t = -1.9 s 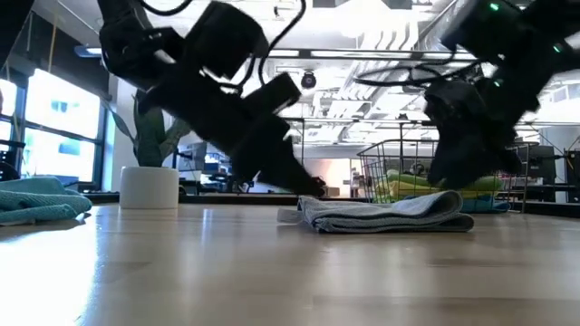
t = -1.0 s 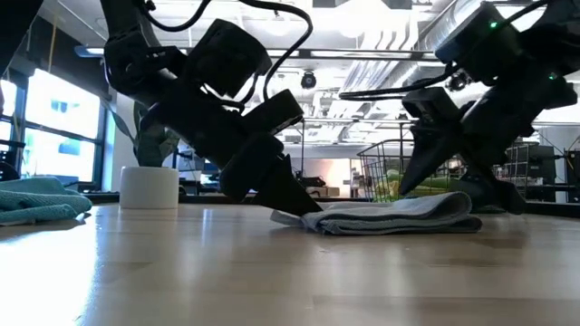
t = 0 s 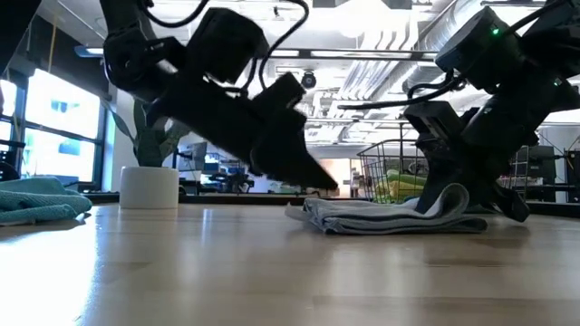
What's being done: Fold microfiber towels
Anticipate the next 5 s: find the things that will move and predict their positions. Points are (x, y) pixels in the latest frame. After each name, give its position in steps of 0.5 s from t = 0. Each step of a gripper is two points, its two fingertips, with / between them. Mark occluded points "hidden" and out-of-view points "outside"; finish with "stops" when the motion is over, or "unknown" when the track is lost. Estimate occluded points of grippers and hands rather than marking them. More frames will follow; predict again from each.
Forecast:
grey microfiber towel: (391, 215) (388, 190) (385, 166) (392, 158) (405, 160) (418, 163) (425, 164) (429, 165) (431, 171) stops
teal microfiber towel: (29, 202) (29, 202) (29, 202) (29, 202) (29, 202) (29, 202) (29, 202) (29, 202) (29, 202) (29, 202) (53, 205)
robot's left gripper: (328, 189)/(334, 191) (323, 126)/(329, 121) (299, 107)/(306, 104) (292, 114)/(298, 114) (292, 115)/(298, 114) (292, 115)/(298, 115) (292, 115)/(298, 115) (292, 115)/(298, 115) (281, 126)/(286, 127) (226, 125)/(230, 123) (32, 154)/(31, 155)
robot's right gripper: (418, 226)/(419, 227) (398, 196)/(398, 196) (382, 140)/(382, 140) (398, 130)/(398, 130) (416, 147)/(416, 147) (430, 154)/(430, 154) (440, 153)/(440, 153) (443, 151)/(446, 150) (441, 150)/(453, 144) (387, 127)/(393, 124) (357, 108)/(362, 106)

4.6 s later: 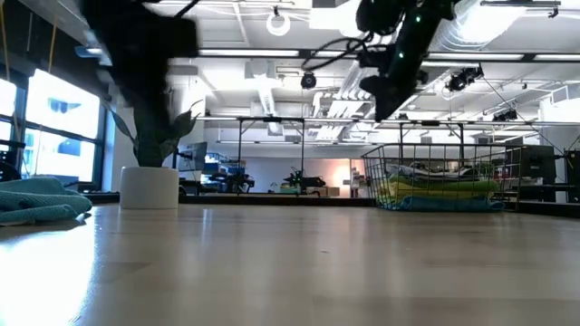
teal microfiber towel: (29, 202) (59, 205) (88, 209) (118, 212) (118, 213) (141, 215) (236, 212) (292, 210) (295, 209) stops
robot's left gripper: (187, 134)/(189, 131) (24, 164)/(24, 167) (62, 216)/(67, 216) (279, 148)/(284, 139) (145, 183)/(137, 174) (39, 219)/(21, 220) (183, 220)/(181, 222) (286, 149)/(288, 145) (202, 178)/(185, 177) (208, 152)/(194, 153) (224, 150)/(216, 151)
robot's right gripper: (378, 122)/(384, 119) (354, 103)/(359, 101) (363, 72)/(365, 74) (371, 48)/(374, 51) (337, 97)/(345, 96) (221, 132)/(228, 137) (290, 221)/(295, 217) (367, 152)/(369, 149) (413, 181)/(404, 174) (408, 225)/(403, 213) (406, 216)/(403, 205)

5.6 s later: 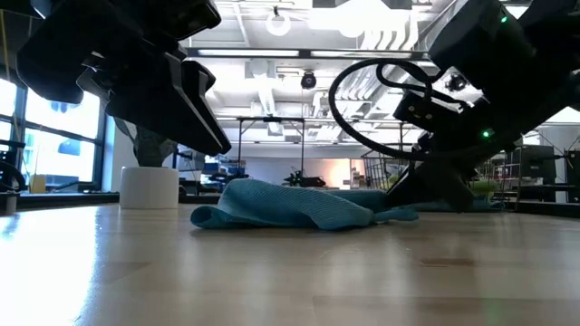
teal microfiber towel: (299, 206) (305, 196) (311, 176) (312, 160) (308, 161) (300, 162) (289, 162) (287, 159) (284, 158) (284, 155) (285, 153)
robot's left gripper: (227, 149)/(219, 151) (228, 148)/(220, 150) (272, 90)/(275, 91) (292, 82)/(296, 87) (303, 103)/(314, 115) (320, 76)/(332, 86) (303, 86)/(316, 96) (317, 69)/(330, 77) (298, 74)/(310, 83) (289, 68)/(290, 69) (287, 57)/(288, 57)
robot's right gripper: (383, 203)/(385, 198) (362, 167)/(362, 167) (354, 98)/(354, 98) (335, 70)/(335, 70) (325, 69)/(325, 69) (316, 65)/(316, 65) (310, 57)/(310, 57) (309, 59)/(309, 59) (306, 51)/(306, 51) (305, 49)/(305, 49) (297, 33)/(297, 33)

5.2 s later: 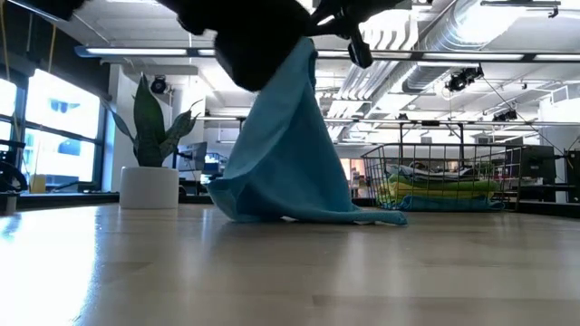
teal microfiber towel: (285, 152) (287, 152) (289, 152) (290, 151) (290, 148) (290, 145) (291, 146) (287, 118) (286, 112) (288, 107) (290, 112)
robot's left gripper: (282, 40)/(283, 41) (253, 67)/(269, 74) (224, 151)/(236, 161) (229, 180)/(240, 189) (226, 194)/(237, 203) (221, 181)/(232, 188) (224, 179)/(224, 179) (241, 86)/(241, 86) (222, 20)/(222, 20) (212, 3)/(212, 3) (218, 24)/(218, 24)
robot's right gripper: (295, 34)/(295, 34) (296, 36)/(296, 36) (296, 35)/(296, 35) (296, 35)/(296, 35) (292, 26)/(292, 26) (294, 18)/(294, 18) (296, 21)/(296, 21) outside outside (377, 22)/(377, 22) (372, 42)/(372, 42)

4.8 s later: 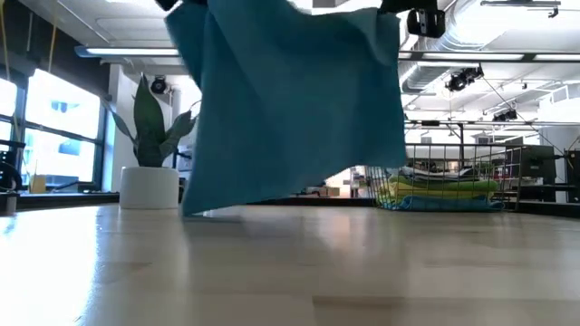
teal microfiber towel: (290, 101) (290, 114) (294, 117) (301, 115) (298, 99) (280, 101) (291, 173) (273, 187) stops
robot's left gripper: (210, 5)/(210, 5) (224, 17)/(224, 17) (216, 30)/(216, 30) (222, 39)/(222, 39) outside outside (212, 116)/(212, 116) (210, 120)/(210, 120) (214, 124)/(214, 124) stops
robot's right gripper: (381, 16)/(381, 16) (373, 38)/(373, 38) (365, 50)/(365, 50) (389, 62)/(389, 62) (432, 1)/(432, 1) (438, 10)/(438, 10) (401, 87)/(401, 87) (402, 82)/(399, 86) (365, 140)/(362, 143) (377, 169)/(377, 163) (369, 150)/(370, 149)

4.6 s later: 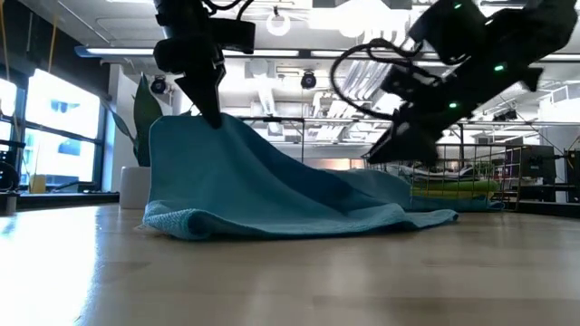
teal microfiber towel: (274, 191) (274, 191) (274, 191) (274, 191) (274, 191) (274, 191) (272, 191) (269, 191) (267, 191) (270, 183) (280, 163)
robot's left gripper: (217, 127)/(217, 127) (217, 127)/(217, 127) (218, 126)/(218, 126) (224, 124)/(224, 124) (224, 125)/(224, 125) (224, 125)/(224, 125) (225, 124)/(225, 124) (225, 124)/(225, 124) (225, 124)/(225, 124) (225, 118)/(225, 118) (210, 80)/(210, 80)
robot's right gripper: (368, 161)/(369, 155) (400, 172)/(395, 169) (403, 205)/(399, 195) (390, 202)/(389, 189) (390, 206)/(389, 194) (393, 214)/(391, 201) (393, 218)/(391, 206) (389, 207)/(388, 194) (384, 206)/(384, 202) (378, 192)/(378, 192) (394, 103)/(394, 103)

